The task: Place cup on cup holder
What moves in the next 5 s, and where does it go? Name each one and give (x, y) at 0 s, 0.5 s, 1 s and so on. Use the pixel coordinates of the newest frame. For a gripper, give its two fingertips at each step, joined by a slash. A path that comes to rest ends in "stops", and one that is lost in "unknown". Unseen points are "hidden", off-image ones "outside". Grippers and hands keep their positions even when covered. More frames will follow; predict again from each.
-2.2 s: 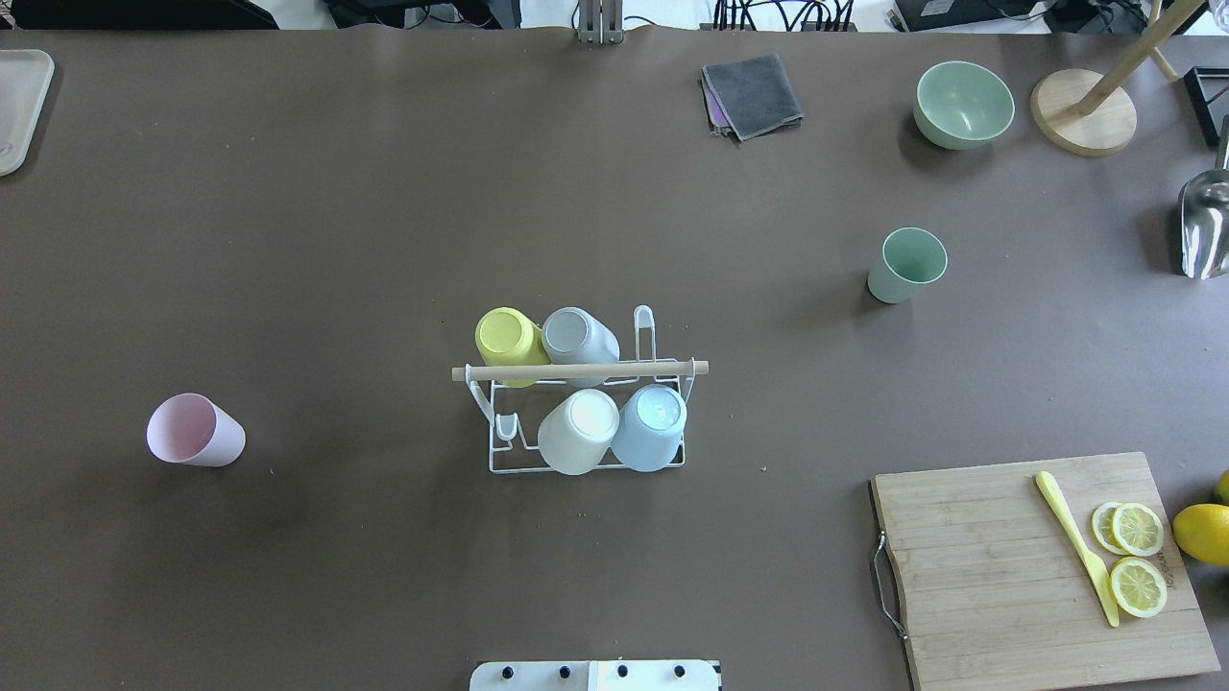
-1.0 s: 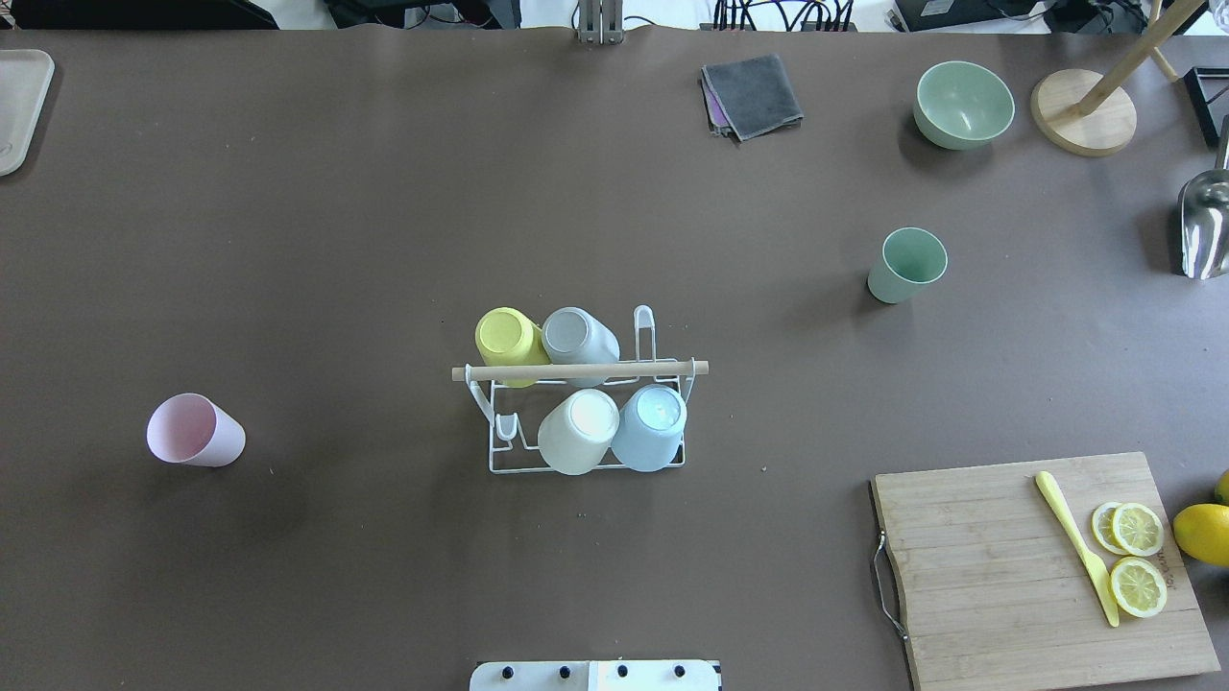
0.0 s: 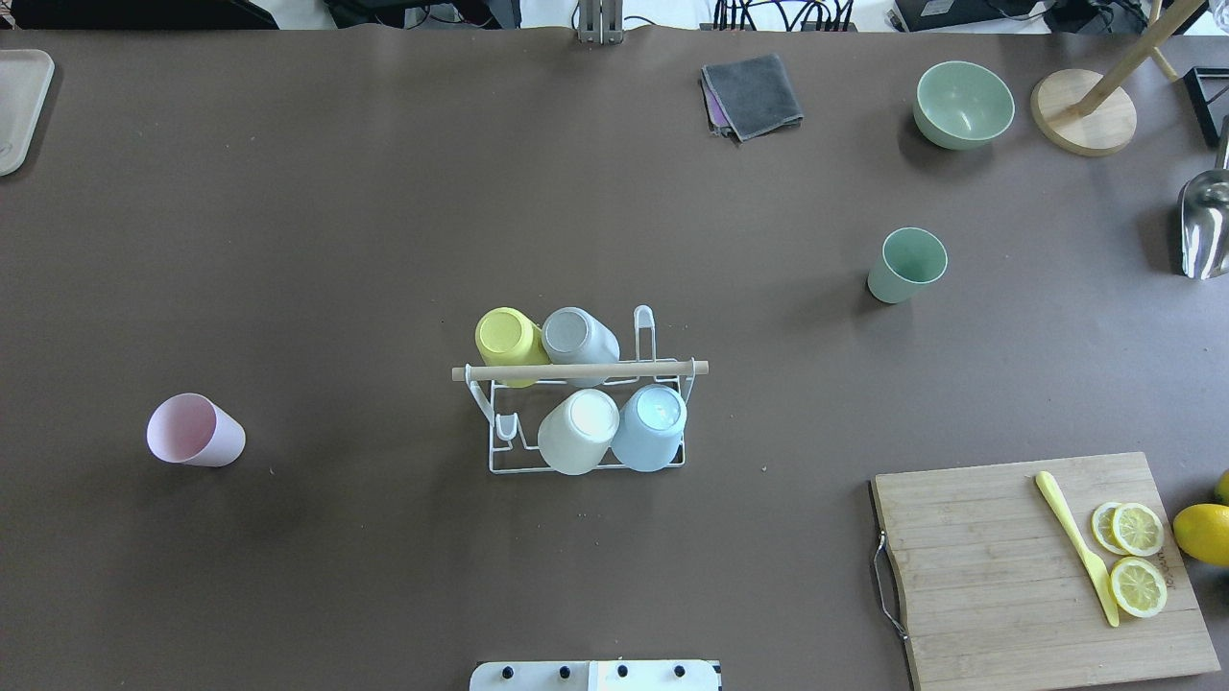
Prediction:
robot's left gripper: outside outside outside outside/(48, 261) (35, 266)/(113, 288) (113, 304)/(178, 332) (144, 330)/(200, 365) (158, 355)/(210, 396) (170, 373)/(221, 416) (170, 386)/(218, 431) (164, 395)/(210, 441)
robot's right gripper: outside outside outside outside (1160, 156)/outside (1025, 86)/(1102, 80) (925, 113)/(994, 106) (864, 145)/(930, 136) (853, 193)/(915, 181) (844, 211)/(908, 201) (833, 239)/(897, 227)

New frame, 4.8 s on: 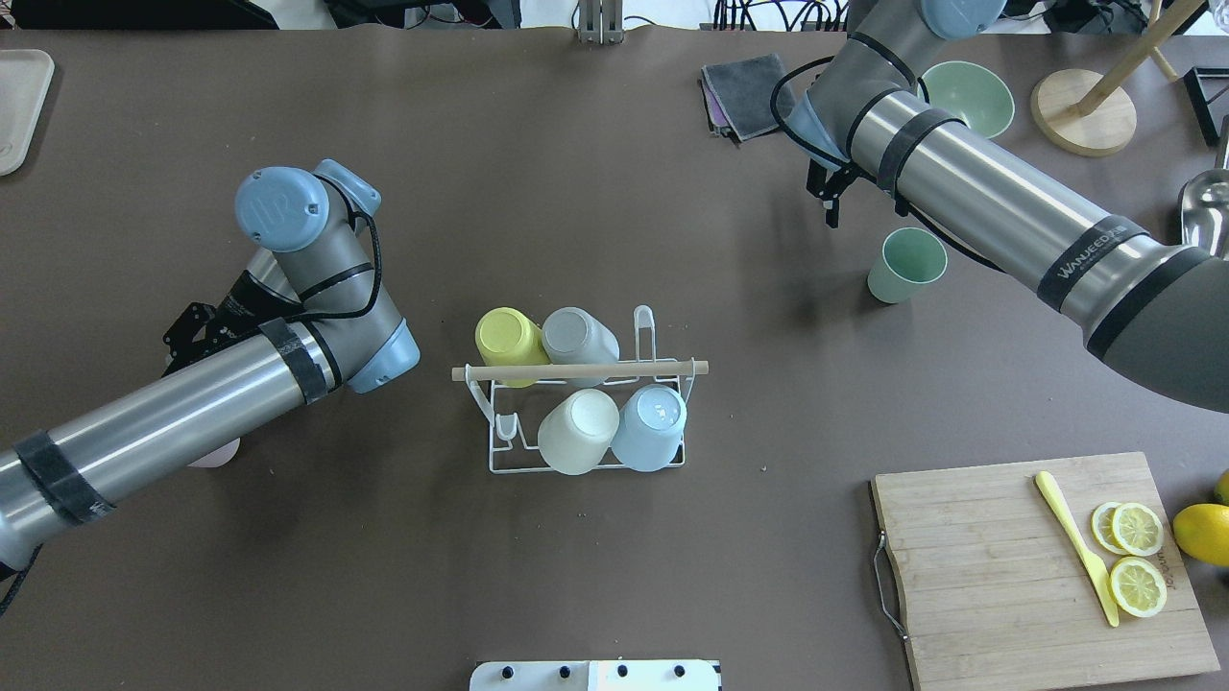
pink cup: (196, 430) (194, 432) (185, 431) (148, 399) (140, 379) (132, 358) (184, 335) (267, 298) (342, 323) (417, 353) (476, 400)
mint green cup: (906, 265) (906, 265) (906, 265) (906, 267) (906, 268) (906, 269) (906, 269) (910, 267) (911, 210) (912, 150) (905, 95)
robot's left gripper: (166, 389)/(212, 436) (162, 400)/(209, 445) (160, 417)/(197, 451) (116, 383)/(155, 413) (118, 338)/(152, 367) (114, 329)/(141, 361) (147, 318)/(177, 352) (235, 284)/(264, 322) (309, 291)/(341, 334) (389, 342)/(425, 386) (449, 391)/(491, 436)
robot's right gripper: (835, 228)/(899, 217) (836, 248)/(899, 234) (847, 265)/(907, 249) (850, 280)/(910, 263) (858, 285)/(917, 266) (867, 285)/(926, 265) (868, 287)/(927, 266) (876, 287)/(918, 271) (889, 232)/(934, 217) (871, 170)/(916, 155) (864, 105)/(909, 86)

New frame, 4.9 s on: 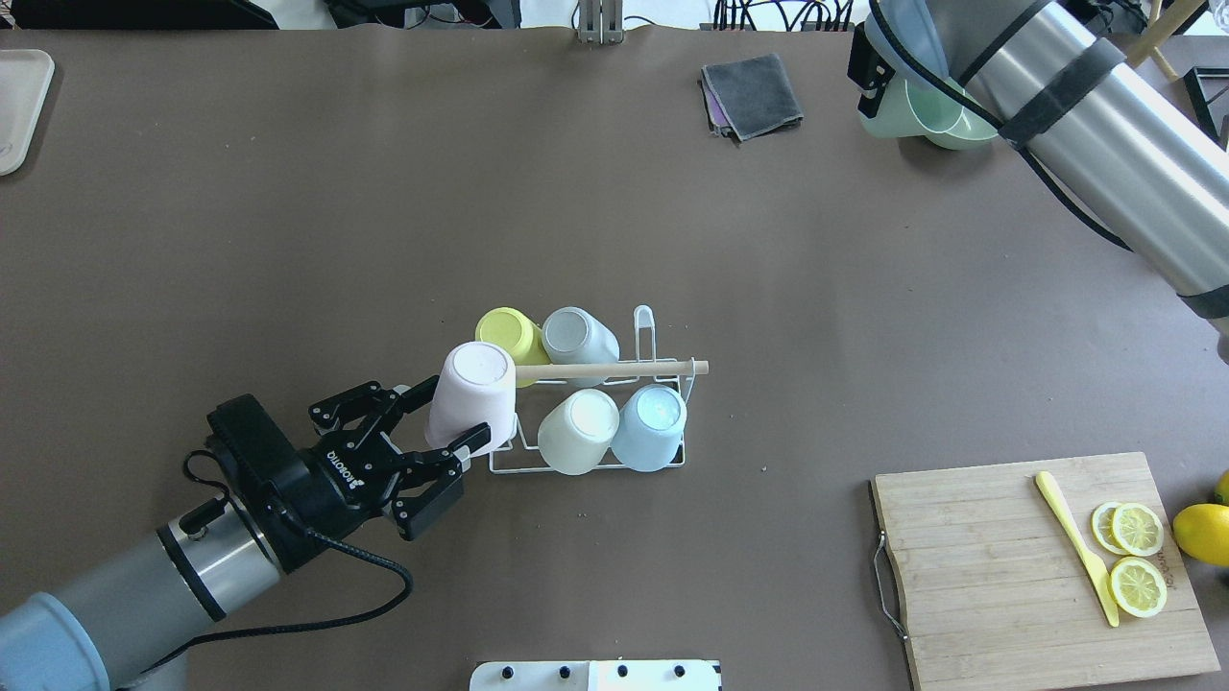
pink cup: (472, 397) (489, 409) (501, 419) (502, 426) (502, 432) stops
mint green cup: (910, 100) (887, 76) (866, 57) (831, 66) (758, 112) (707, 147) (676, 195) (646, 243) (631, 264) (624, 281) (630, 289)
robot's left gripper: (443, 387)/(484, 432) (460, 400)/(503, 444) (477, 408)/(520, 452) (475, 415)/(517, 458) (474, 422)/(519, 467) (452, 410)/(513, 471) (371, 343)/(432, 402) (231, 293)/(289, 337) outside/(65, 300) outside outside
robot's right gripper: (867, 116)/(912, 97) (844, 75)/(888, 57) (819, 34)/(862, 30) (799, 43)/(834, 36) (735, 114)/(763, 101) (671, 118)/(697, 107) (625, 196)/(645, 176) (615, 258)/(630, 220) (605, 269)/(623, 228) (600, 288)/(617, 246) (606, 295)/(622, 254)

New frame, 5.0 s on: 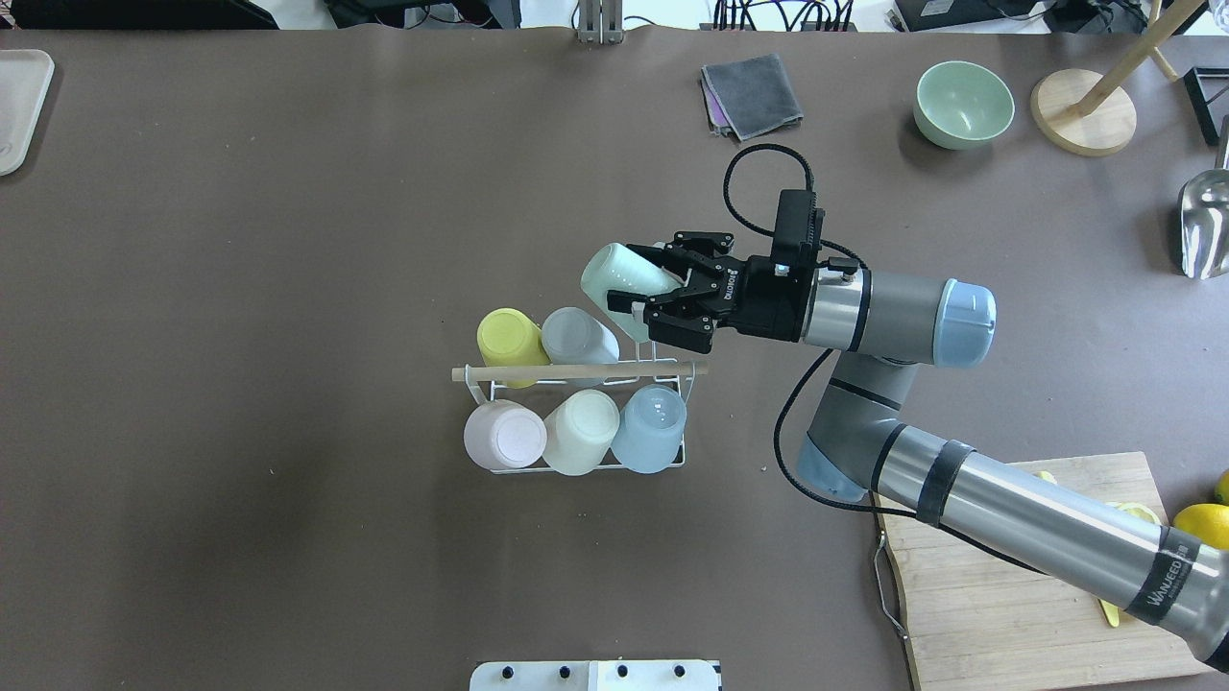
mint green cup: (630, 290) (632, 292) (637, 296) (647, 302) (650, 318) (651, 328) stops
robot's right gripper: (606, 296)/(622, 254) (607, 300)/(623, 258) (613, 302)/(628, 260) (626, 306)/(642, 260) (653, 284)/(671, 224) (726, 123)/(761, 74) outside (854, 53)/(926, 38) (942, 168)/(1017, 171) (1074, 233)/(1152, 255) outside

